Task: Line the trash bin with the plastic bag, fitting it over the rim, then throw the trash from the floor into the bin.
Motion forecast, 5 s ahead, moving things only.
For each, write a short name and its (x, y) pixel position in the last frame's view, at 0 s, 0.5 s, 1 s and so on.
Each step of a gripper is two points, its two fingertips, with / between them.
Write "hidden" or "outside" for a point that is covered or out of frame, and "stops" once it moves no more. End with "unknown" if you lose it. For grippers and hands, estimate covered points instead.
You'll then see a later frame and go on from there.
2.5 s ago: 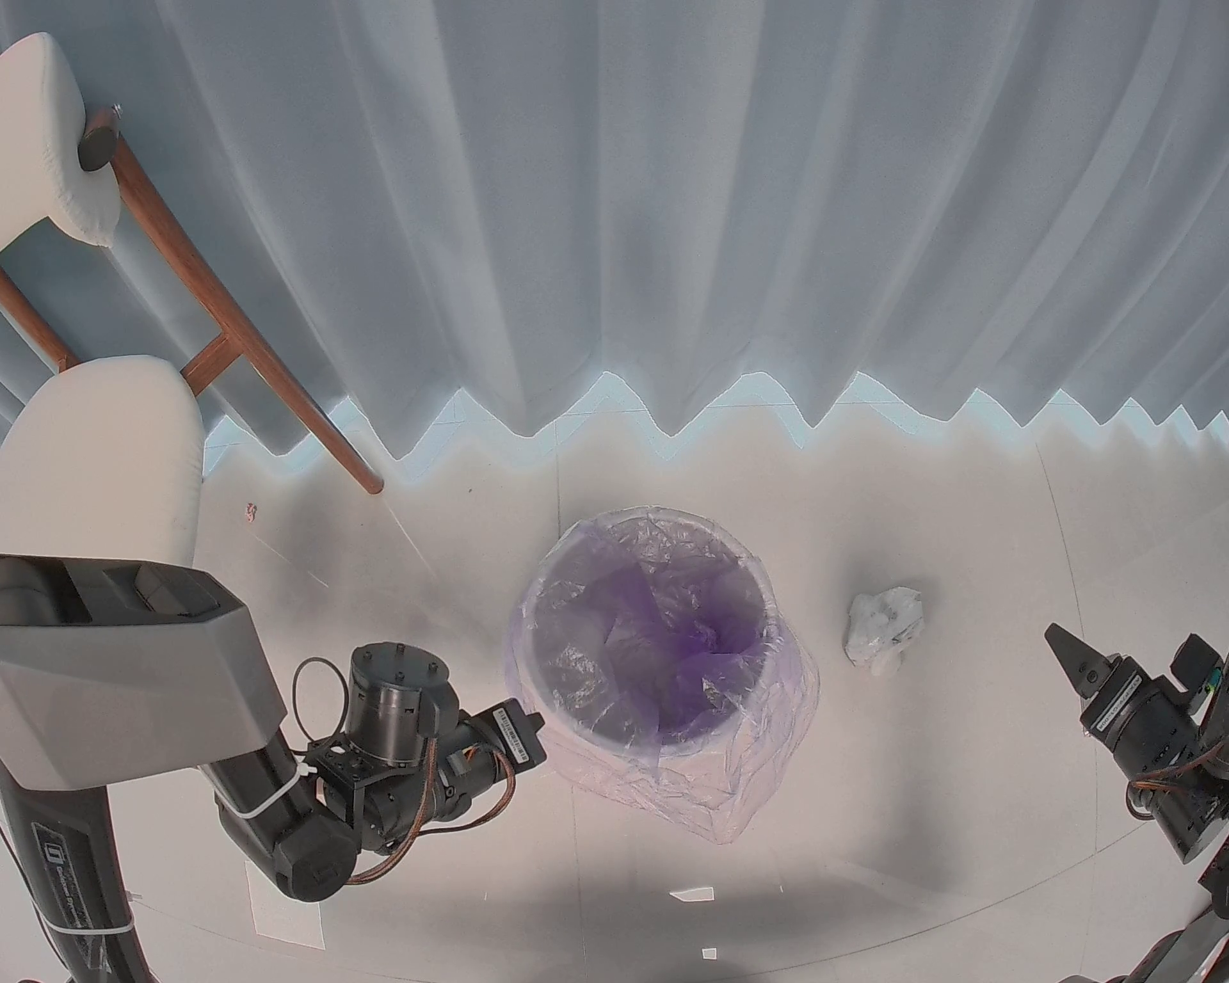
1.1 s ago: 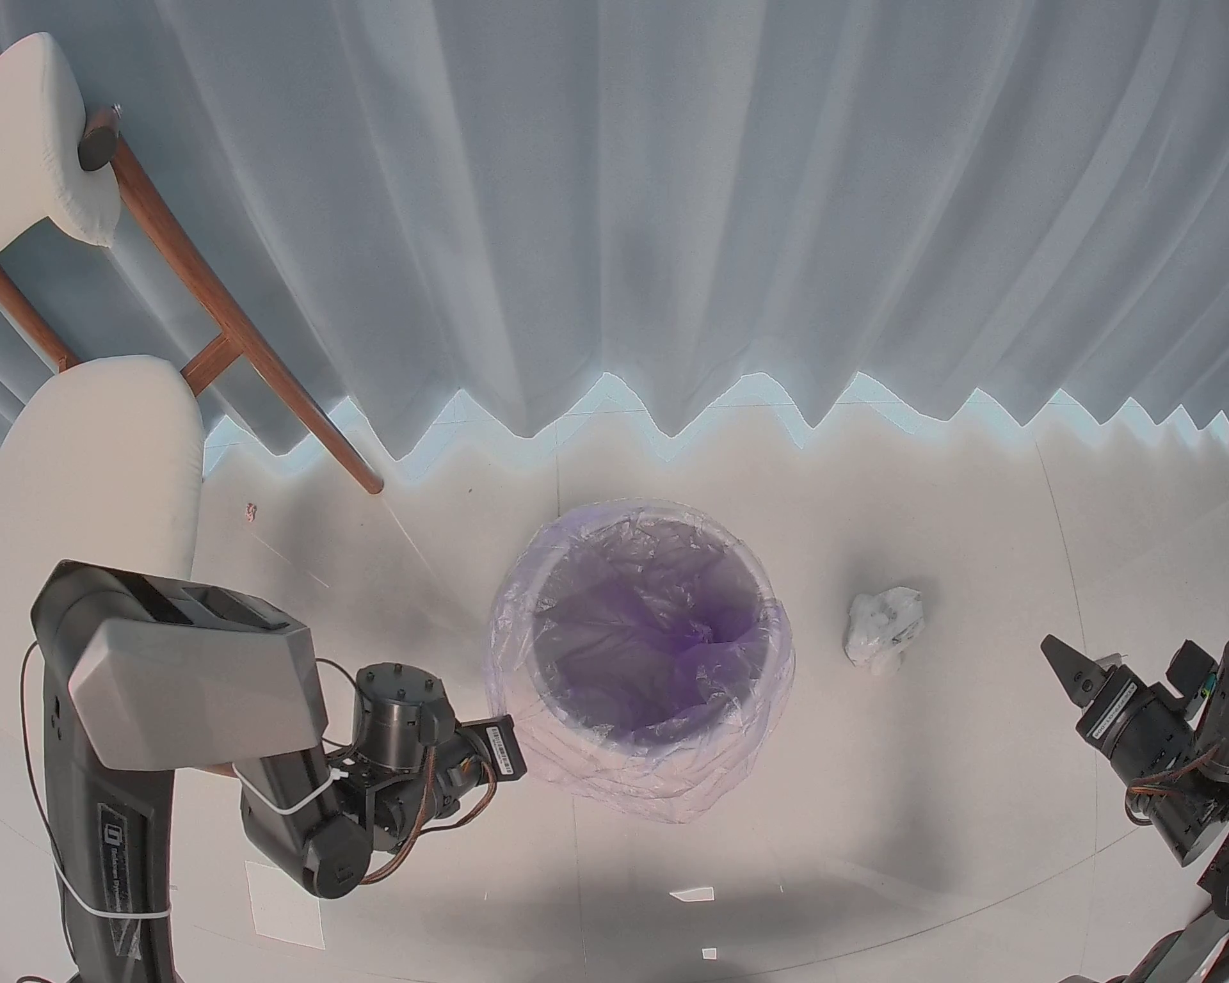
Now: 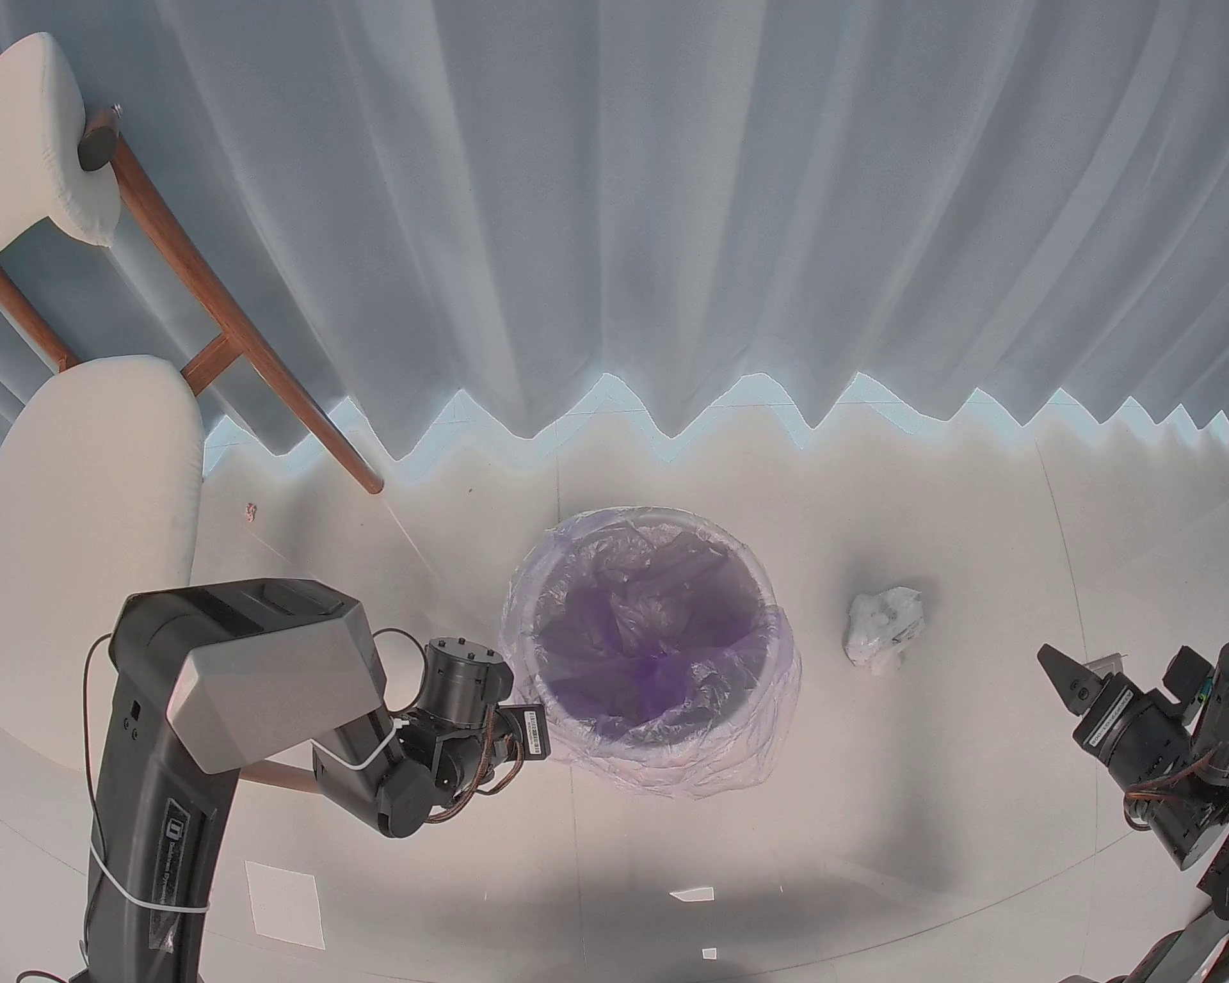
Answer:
round trash bin: (647, 632) (647, 632) (647, 632) (647, 632) (647, 632) (645, 608) (641, 559) (639, 539) (638, 532) (635, 517) (634, 513)
purple plastic bag: (651, 649) (655, 655) (653, 655) (653, 655) (653, 655) (649, 632) (643, 586) (643, 566) (640, 554) (635, 536) (634, 536)
crumpled white paper: (883, 628) (883, 628) (883, 628) (883, 628) (883, 628) (881, 610) (876, 574) (874, 559) stops
robot's left gripper: (521, 709)/(525, 709) (509, 717)/(537, 716) (445, 742)/(538, 742) (363, 690)/(458, 690) (264, 589)/(340, 574) (195, 575)/(255, 551) (188, 572)/(247, 548) (198, 596)/(262, 575) (183, 592)/(245, 568) (146, 605)/(204, 577) (142, 599)/(204, 579)
robot's right gripper: (1041, 658)/(1094, 697) (1043, 658)/(1096, 696) (1043, 663)/(1095, 701) (1000, 697)/(1062, 715) (908, 732)/(979, 727) (805, 729)/(885, 714) (735, 725)/(818, 705) (691, 699)/(773, 681) (652, 663)/(732, 649) (647, 653)/(724, 643) (659, 677)/(734, 669)

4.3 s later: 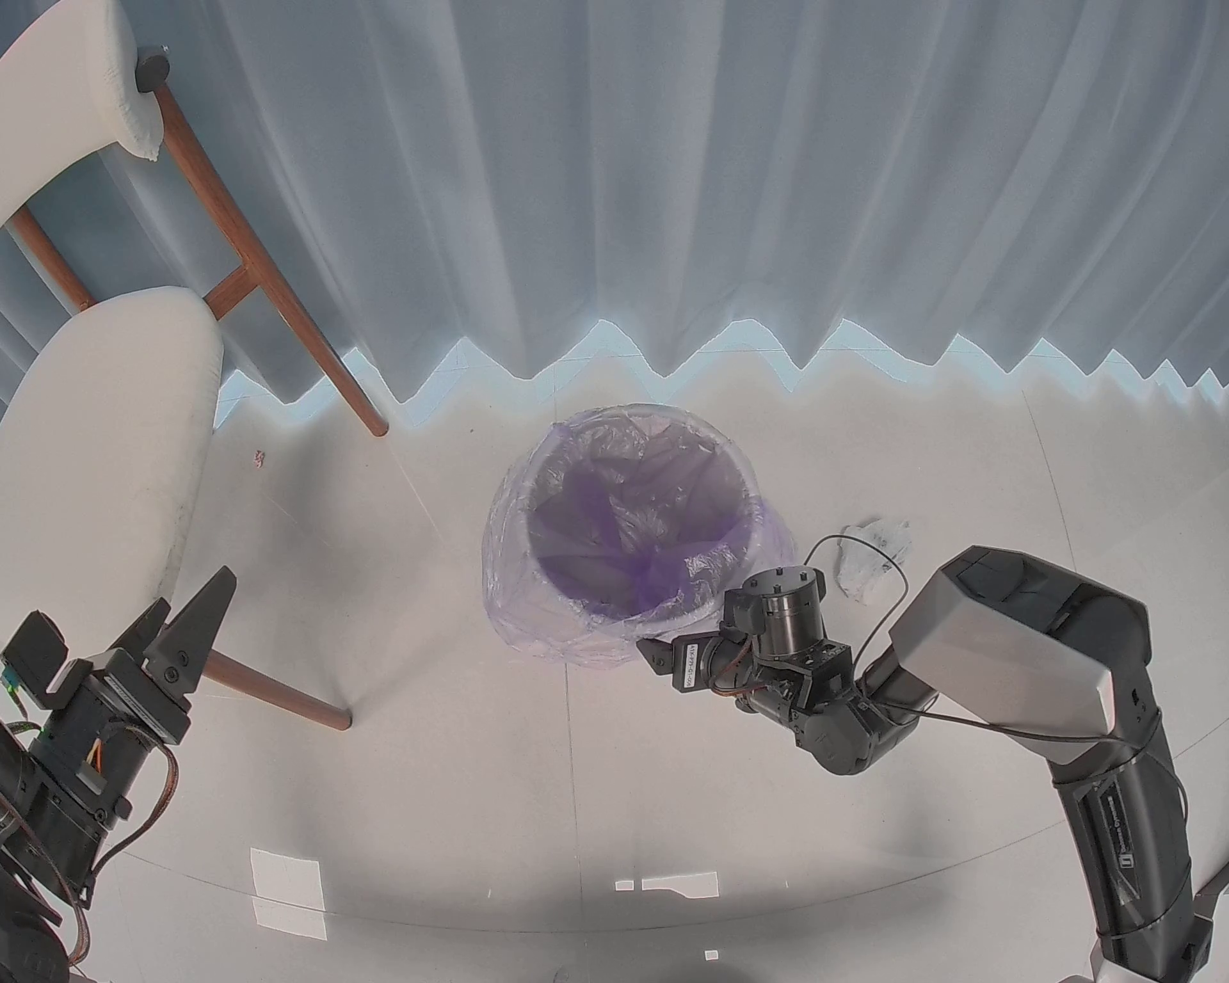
robot's left gripper: (162, 602)/(223, 575) (138, 600)/(195, 572) (216, 648)/(291, 664) (380, 794)/(459, 820) (464, 791)/(540, 788) (504, 747)/(574, 726) (514, 681)/(580, 660) (526, 659)/(590, 641) (534, 645)/(577, 632) (542, 650)/(545, 649) (533, 675)/(536, 674)
robot's right gripper: (642, 643)/(720, 633) (652, 668)/(728, 660) (686, 703)/(764, 695) (811, 682)/(888, 686) (883, 686)/(949, 697) (895, 714)/(959, 722) (898, 717)/(961, 724) (908, 700)/(972, 708) (916, 692)/(981, 701) (911, 701)/(976, 708) (913, 715)/(979, 720)

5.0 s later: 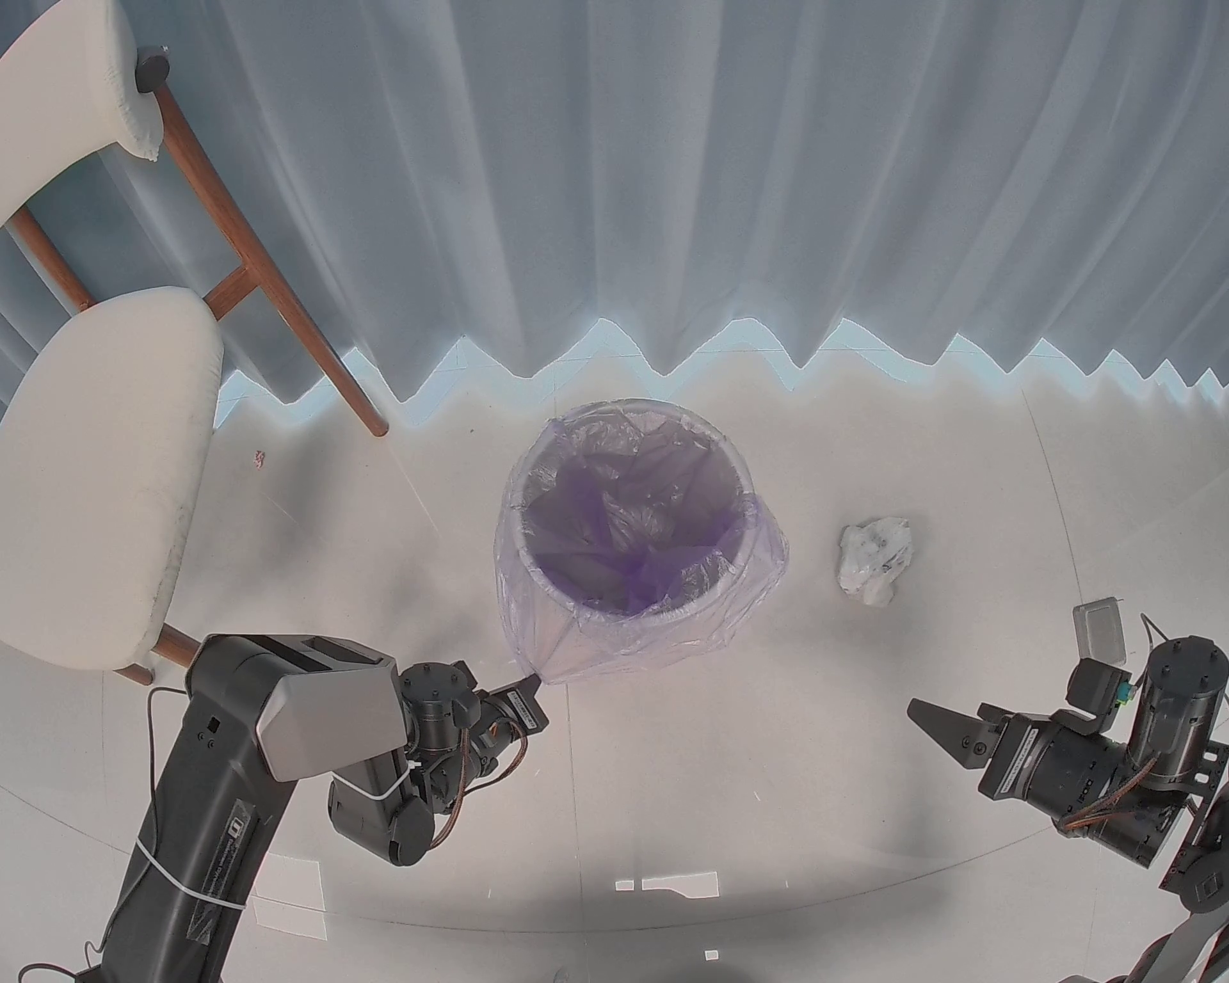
robot's left gripper: (533, 675)/(536, 674) (521, 684)/(543, 676) (501, 701)/(574, 680) (406, 631)/(493, 633) (285, 571)/(362, 577) (192, 489)/(257, 466) (184, 497)/(249, 474) (185, 503)/(251, 481) (188, 523)/(253, 504) (186, 522)/(252, 502) (188, 510)/(254, 487)
robot's right gripper: (913, 715)/(979, 720) (919, 728)/(986, 733) (912, 723)/(981, 732) (826, 685)/(897, 691) (778, 628)/(846, 632) (769, 564)/(834, 573) (785, 546)/(803, 549) (784, 575)/(788, 575) (776, 593)/(783, 594) (763, 590)/(825, 605) (798, 600)/(858, 650)

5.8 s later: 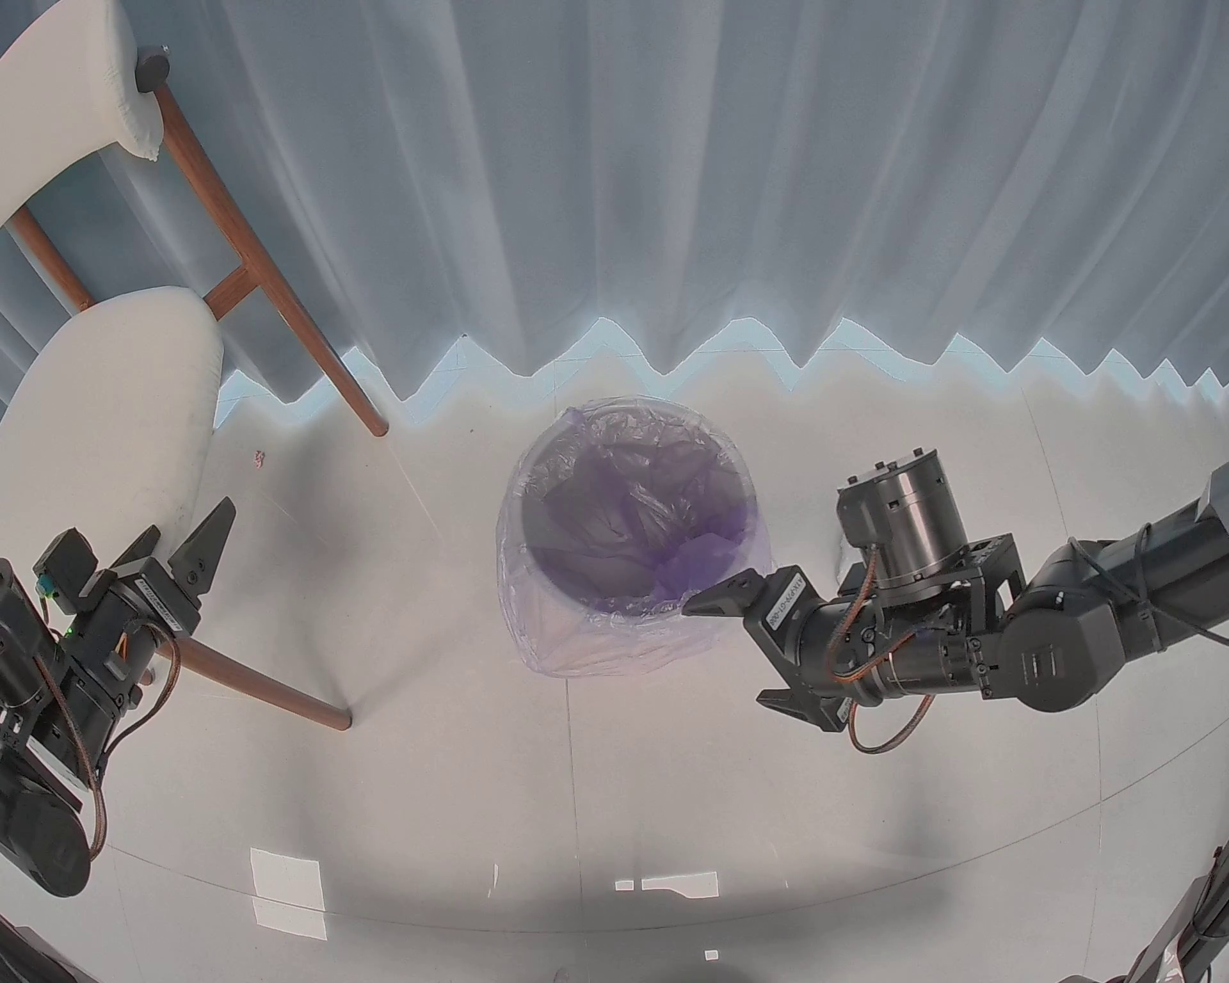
round trash bin: (634, 513) (634, 513) (634, 513) (609, 521) (623, 536) (653, 550) (669, 561) (682, 570) stops
purple plastic bag: (632, 538) (632, 538) (632, 538) (603, 535) (616, 548) (647, 564) (663, 576) (677, 586) stops
robot's left gripper: (154, 531)/(223, 504) (144, 556)/(212, 532) (139, 563)/(207, 539) (131, 565)/(198, 539) (131, 563)/(198, 537) (132, 572)/(199, 546) (129, 579)/(196, 556) (156, 581)/(224, 564) (207, 602)/(275, 592) (288, 649)/(353, 634) (401, 689)/(459, 677)
robot's right gripper: (687, 619)/(760, 705) (654, 607)/(725, 685) (647, 574)/(709, 649) (667, 608)/(675, 617) (712, 579)/(723, 584) (764, 552)/(775, 551) (755, 557)/(787, 554) (756, 558)/(829, 552) (848, 578)/(918, 583) (915, 632)/(977, 641) (951, 687)/(1007, 706)

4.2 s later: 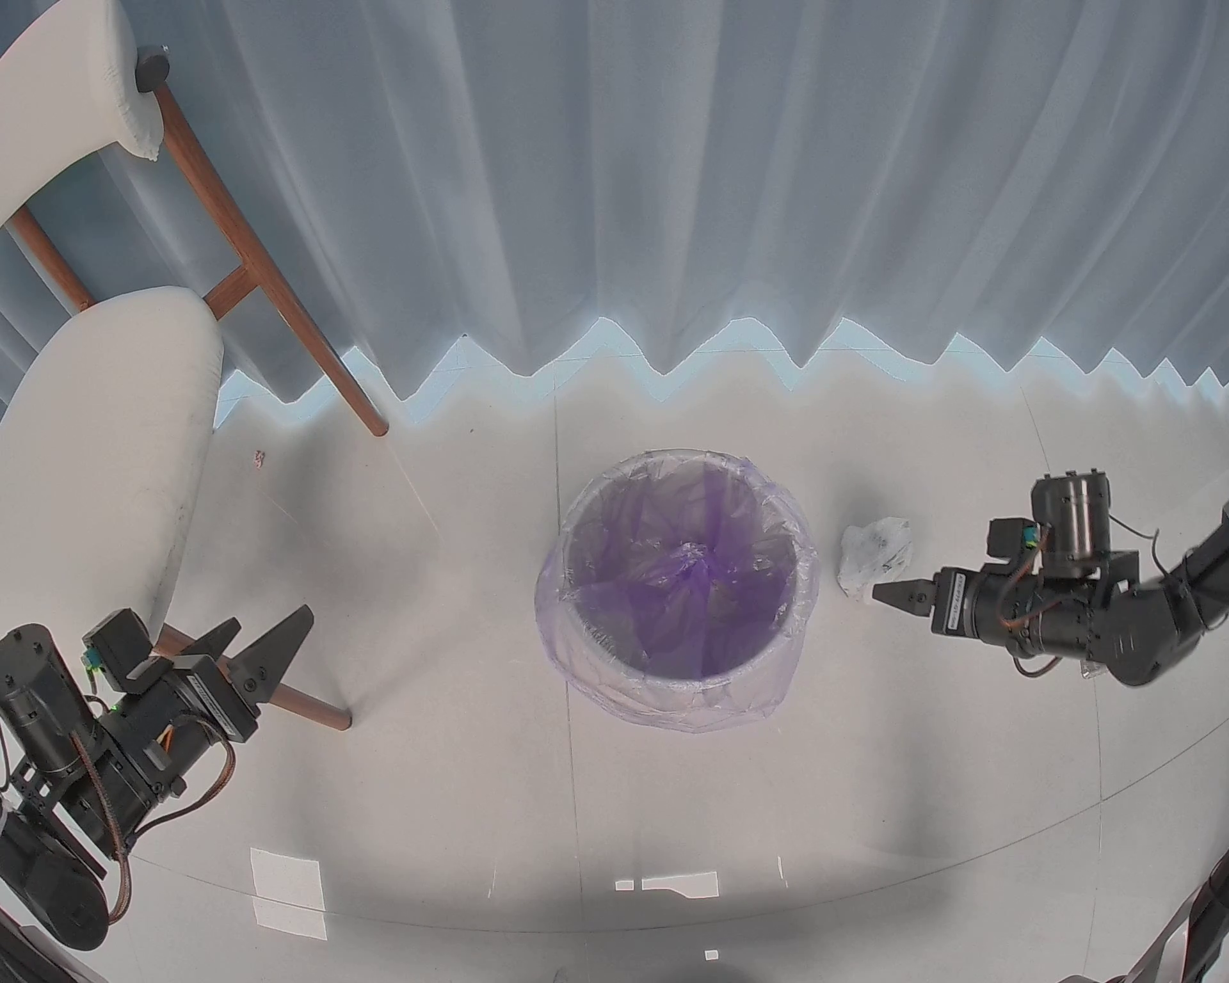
robot's left gripper: (236, 622)/(304, 612) (349, 674)/(409, 663) (419, 661)/(476, 647) (468, 649)/(526, 638) (487, 613)/(545, 601) (495, 615)/(552, 605) (523, 606)/(526, 605) (516, 617)/(519, 617) (516, 624)/(518, 624) (526, 639)/(530, 640) (535, 640)/(541, 641)
robot's right gripper: (877, 598)/(944, 608) (944, 658)/(1000, 673) (948, 691)/(1004, 711) (946, 694)/(1003, 713) (949, 692)/(1006, 712) (952, 690)/(1009, 711) (954, 688)/(1012, 710) (953, 690)/(1011, 711) (952, 692)/(1011, 714) (954, 693)/(1012, 715) (963, 686)/(1022, 710)

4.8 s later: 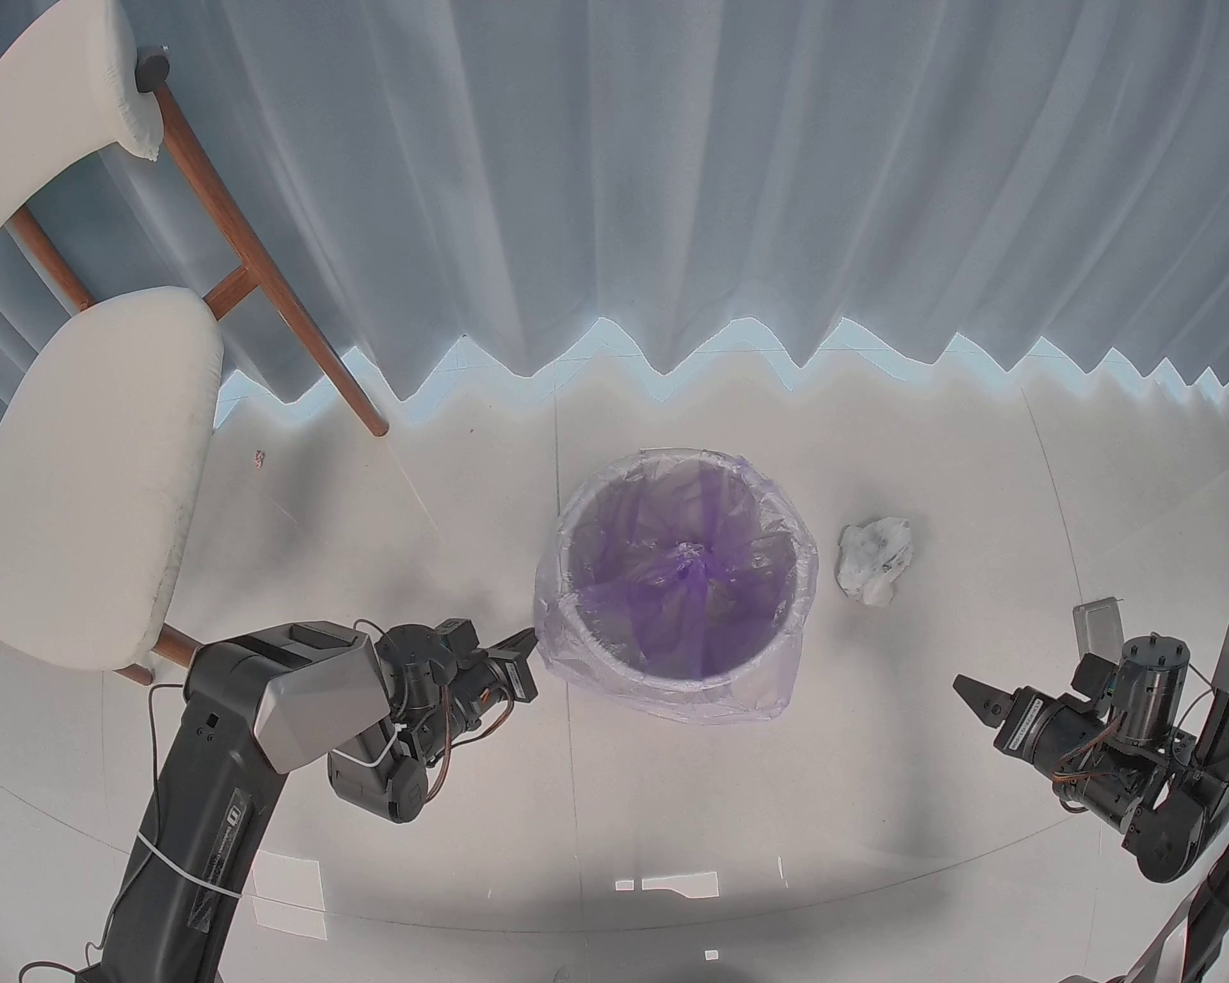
round trash bin: (682, 570) (682, 570) (682, 570) (682, 570) (682, 570) (682, 573) (682, 577) (682, 581) (685, 616) (687, 629) (688, 630)
purple plastic bag: (676, 586) (676, 587) (676, 589) (676, 589) (676, 589) (676, 592) (676, 596) (676, 600) (679, 632) (680, 644) (680, 645)
crumpled white paper: (874, 559) (874, 559) (874, 559) (874, 559) (874, 559) (874, 560) (874, 563) (874, 566) (877, 593) (878, 604) (872, 605)
robot's left gripper: (533, 628)/(536, 628) (503, 652)/(568, 657) (451, 703)/(524, 709) (366, 643)/(448, 656) (236, 580)/(302, 597) (186, 514)/(234, 495) (178, 485)/(221, 460) (173, 497)/(218, 474) (172, 484)/(216, 461) (165, 479)/(210, 453) (144, 462)/(185, 431)
robot's right gripper: (957, 690)/(1016, 713) (971, 676)/(1029, 702) (994, 666)/(1052, 697) (1023, 646)/(1080, 682) (1066, 590)/(1120, 619) (1062, 535)/(1121, 565) (987, 469)/(1049, 499) (915, 503)/(976, 525) (897, 554)/(957, 574) (879, 569)/(938, 588) (886, 594)/(891, 595)

